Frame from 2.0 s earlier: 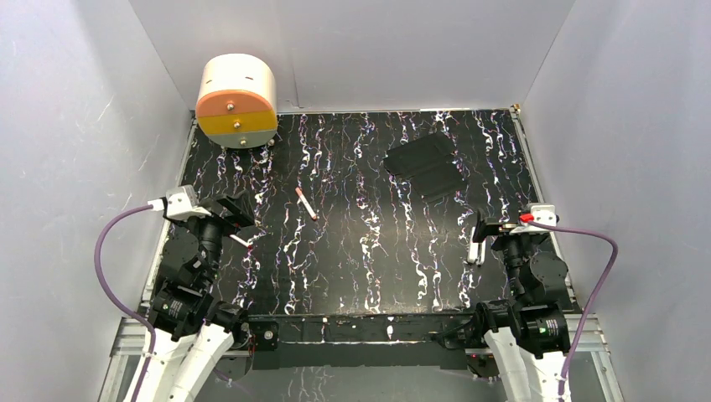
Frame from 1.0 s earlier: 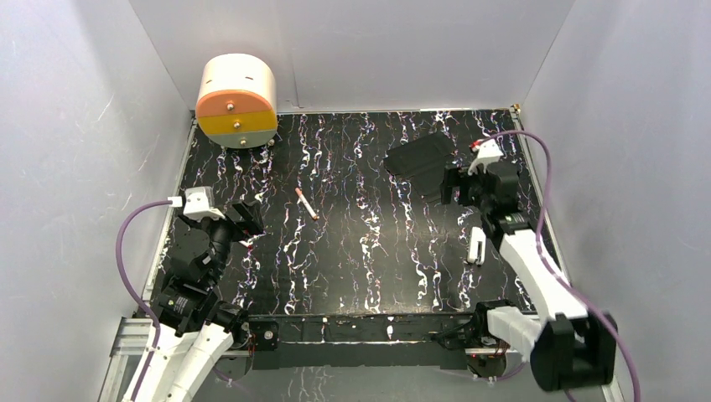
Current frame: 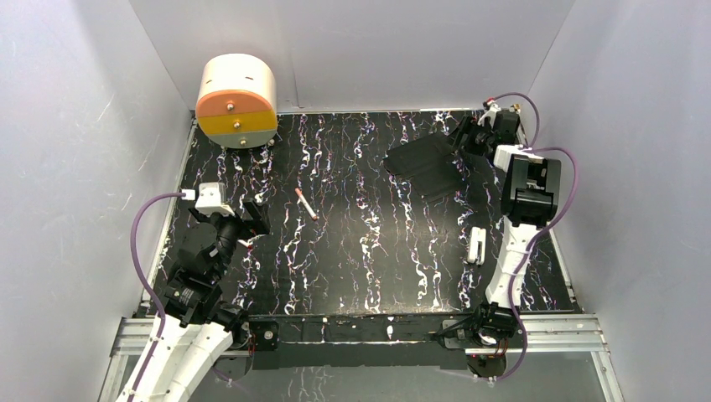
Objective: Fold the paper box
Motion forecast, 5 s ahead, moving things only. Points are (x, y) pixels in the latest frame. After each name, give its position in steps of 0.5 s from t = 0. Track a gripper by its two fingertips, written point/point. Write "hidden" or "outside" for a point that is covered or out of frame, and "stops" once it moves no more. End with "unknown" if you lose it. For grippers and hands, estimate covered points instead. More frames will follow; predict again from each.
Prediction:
black paper box: (424, 167) (414, 173) (378, 190) (375, 191) (375, 191) (375, 191) (373, 192) (372, 203) (370, 229) (368, 254) (368, 258)
robot's left gripper: (233, 202)/(266, 201) (236, 202)/(268, 202) (241, 202)/(273, 203) (277, 197)/(305, 197) (311, 175)/(335, 172) (325, 166)/(340, 162) (337, 171)/(342, 170) (335, 184)/(335, 184) (326, 226)/(326, 226) (316, 231)/(320, 230) (315, 234)/(325, 230)
robot's right gripper: (445, 139)/(461, 144) (436, 152)/(448, 156) (404, 190)/(417, 190) (409, 194)/(427, 197) (408, 184)/(423, 190) (408, 177)/(421, 183) (408, 180)/(415, 183) (411, 187)/(412, 188) (408, 219)/(409, 219) (408, 232)/(412, 232) (405, 226)/(414, 226)

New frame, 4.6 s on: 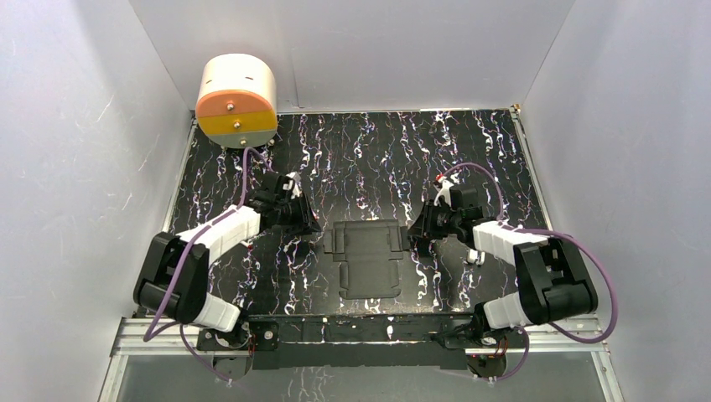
robot's left gripper: (314, 231)/(320, 230) (315, 236)/(326, 232) (318, 238)/(328, 234) (321, 239)/(331, 235) (320, 239)/(330, 234) (314, 227)/(326, 221) (323, 235)/(333, 228) (330, 230)/(334, 227) (331, 230)/(332, 230) (330, 227)/(332, 226) (328, 224)/(329, 224)
robot's right gripper: (408, 231)/(414, 232) (404, 227)/(413, 227) (402, 232)/(412, 232) (397, 231)/(402, 231) (400, 231)/(400, 231) (402, 227)/(402, 227) (402, 226)/(402, 226) (402, 223)/(402, 223) (403, 227)/(403, 227) (400, 231)/(400, 231) (396, 226)/(396, 226)

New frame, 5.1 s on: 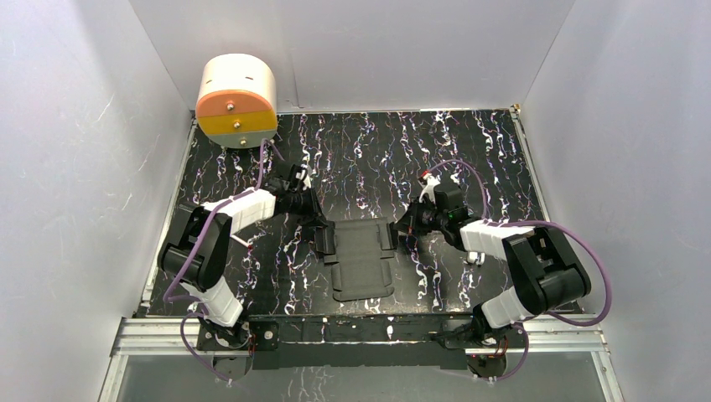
robot's left gripper: (327, 223)/(328, 223) (326, 220)/(327, 220) (328, 221)/(330, 221) (327, 217)/(329, 216) (326, 218)/(329, 218) (312, 216)/(319, 215) (311, 215)/(321, 211) (316, 206)/(328, 201) (300, 210)/(313, 205) (295, 208)/(309, 201) (309, 215)/(322, 208)
robot's right gripper: (395, 226)/(395, 226) (390, 223)/(390, 223) (390, 223)/(390, 223) (387, 222)/(387, 222) (383, 222)/(384, 221) (381, 218)/(392, 217) (373, 220)/(387, 217) (369, 223)/(383, 221) stops

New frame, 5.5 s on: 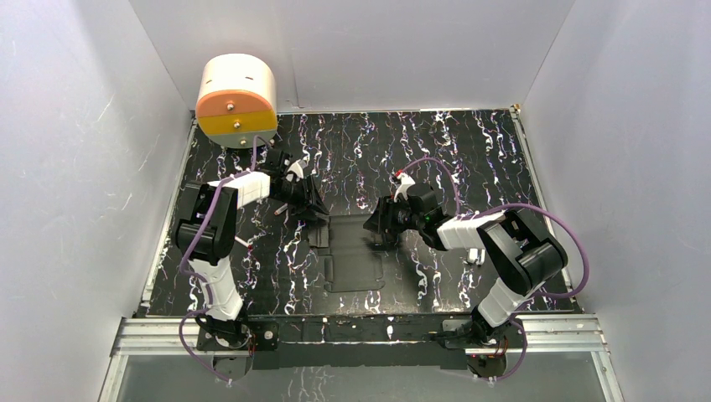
robot's left gripper: (320, 218)/(328, 214) (323, 210)/(326, 209) (329, 213)/(332, 212) (331, 214)/(334, 214) (335, 213)/(338, 213) (328, 212)/(335, 211) (314, 213)/(323, 209) (326, 219)/(334, 215) (330, 219)/(335, 215) (333, 220)/(335, 219) (335, 215)/(335, 215)

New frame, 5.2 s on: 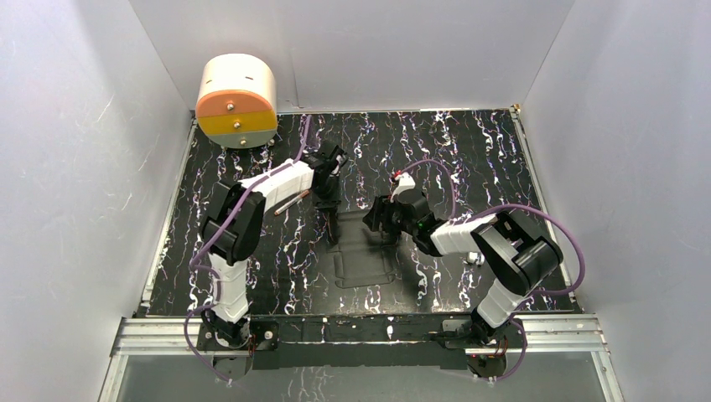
robot's left gripper: (335, 214)/(335, 214) (337, 212)/(337, 212) (333, 210)/(333, 210) (334, 202)/(334, 202) (335, 202)/(335, 202) (335, 201)/(335, 201) (335, 201)/(335, 201) (336, 201)/(336, 201) (338, 209)/(338, 209) (332, 209)/(337, 209) (309, 220)/(324, 215)
robot's right gripper: (364, 219)/(381, 218) (365, 222)/(385, 220) (389, 209)/(409, 207) (384, 215)/(398, 213) (385, 198)/(395, 196) (385, 201)/(390, 200) (384, 200)/(385, 200) (381, 195)/(381, 195) (380, 200)/(381, 200) (380, 203)/(384, 202) (373, 202)/(388, 199)

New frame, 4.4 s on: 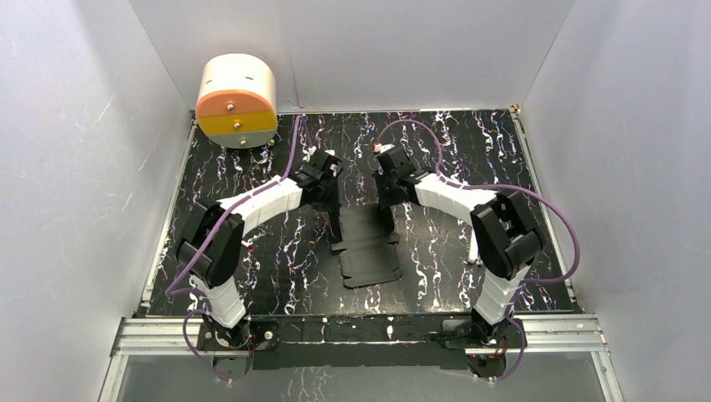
black paper box: (366, 245) (360, 249) (358, 250) (358, 241) (355, 231) (356, 239) (358, 245) (358, 247) stops
robot's left gripper: (334, 208)/(337, 208) (310, 218)/(325, 213) (311, 235)/(323, 229) (321, 230)/(322, 230) (326, 197)/(326, 197) (338, 200)/(338, 200) (345, 207)/(345, 207) (346, 204)/(346, 204) (346, 206)/(346, 206) stops
robot's right gripper: (380, 202)/(384, 201) (375, 204)/(388, 201) (366, 204)/(382, 198) (358, 206)/(375, 197) (365, 204)/(377, 185) (369, 196)/(371, 170) (365, 199)/(362, 178) (357, 206)/(353, 192) (358, 206)/(355, 199) (359, 203)/(359, 202) (359, 208)/(359, 207)

